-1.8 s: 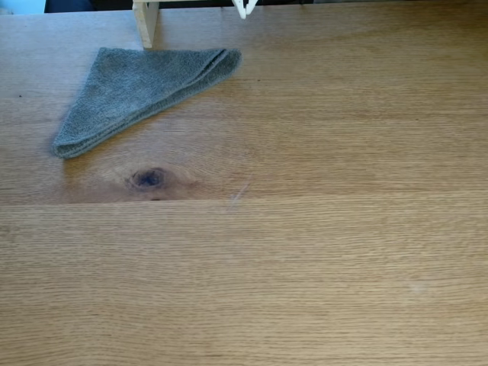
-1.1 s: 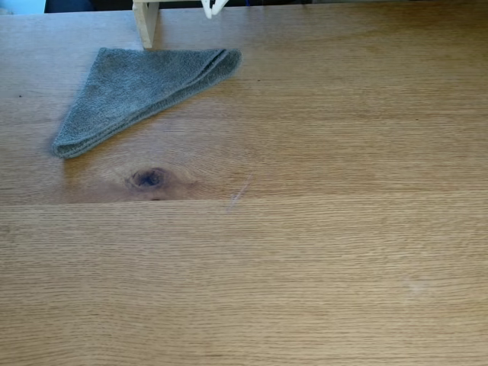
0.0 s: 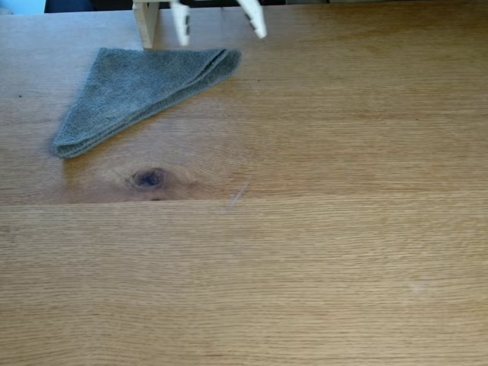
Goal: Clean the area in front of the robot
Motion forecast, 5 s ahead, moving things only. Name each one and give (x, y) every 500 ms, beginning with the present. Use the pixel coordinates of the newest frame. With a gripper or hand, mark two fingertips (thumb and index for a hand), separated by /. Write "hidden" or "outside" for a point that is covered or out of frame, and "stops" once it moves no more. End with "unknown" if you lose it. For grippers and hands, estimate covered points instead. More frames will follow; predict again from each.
grey cloth: (133, 91) (133, 91) (130, 94) (113, 99) (119, 116) (124, 124) (116, 120) (107, 112) (128, 121) (133, 124) (104, 138)
white robot gripper: (184, 45)/(263, 37) (136, 67)/(201, 72) (102, 87)/(154, 99) (103, 93)/(128, 101) (114, 85)/(122, 87) (109, 64)/(115, 64) (91, 39)/(96, 39) (70, 26)/(76, 27) (72, 30)/(152, 30) (97, 86)/(187, 85) (86, 126)/(151, 138)
human hand: outside outside (409, 24)/(403, 44) (445, 34)/(431, 53) outside outside outside outside outside (450, 15)/(436, 59) (429, 51)/(418, 74)

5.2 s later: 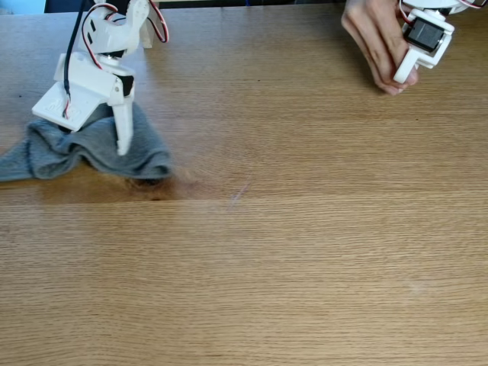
grey cloth: (84, 146) (85, 127) (118, 84) (248, 69) (268, 163) (229, 174) (177, 180) (218, 155) (276, 155) (246, 168) (235, 128)
white robot gripper: (71, 135)/(122, 155) (80, 124)/(101, 130) (97, 61)/(120, 67) (232, 18)/(270, 18) (253, 146)/(279, 143) (217, 162)/(242, 165) (166, 164)/(188, 173) (205, 145)/(227, 144) (267, 149)/(292, 138) (233, 159)/(261, 153) (222, 117)/(252, 110)
human hand: (416, 75)/(406, 84) (473, 13)/(458, 28) outside outside outside outside (486, 69)/(486, 90) outside outside outside outside

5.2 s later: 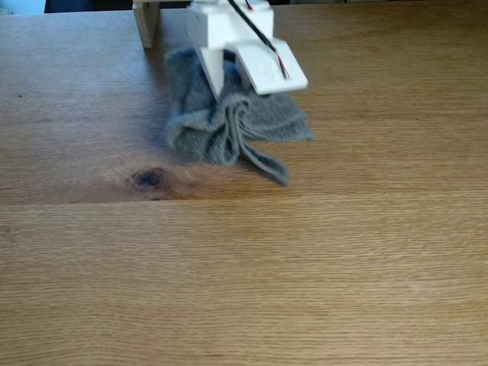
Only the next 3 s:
grey cloth: (230, 112) (118, 67) (125, 78) (127, 90) stops
white robot gripper: (217, 101)/(248, 92) (97, 44)/(122, 50) (100, 39)/(148, 48) (173, 20)/(201, 23) (227, 12)/(233, 8) (238, 16)/(243, 12) (244, 19)/(249, 14)

